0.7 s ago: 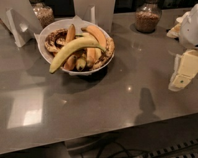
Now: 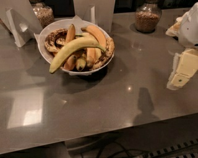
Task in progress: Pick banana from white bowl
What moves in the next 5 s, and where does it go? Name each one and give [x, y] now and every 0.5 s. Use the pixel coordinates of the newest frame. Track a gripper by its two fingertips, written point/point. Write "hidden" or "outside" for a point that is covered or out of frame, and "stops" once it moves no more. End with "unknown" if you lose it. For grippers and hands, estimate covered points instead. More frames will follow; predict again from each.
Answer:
large yellow banana: [73, 48] [73, 48] [73, 48] [73, 48] [73, 48] [73, 48] [73, 48] [73, 48] [73, 48] [74, 47] [77, 43]
robot gripper: [170, 88]/[167, 33] [152, 80]/[150, 25] [135, 72]/[134, 17] [118, 65]/[115, 11] [108, 63]/[103, 10] [100, 61]/[95, 12] [93, 58]/[89, 19] [86, 56]/[83, 26] [83, 53]/[80, 32] [84, 51]/[81, 35] [87, 47]/[83, 32]

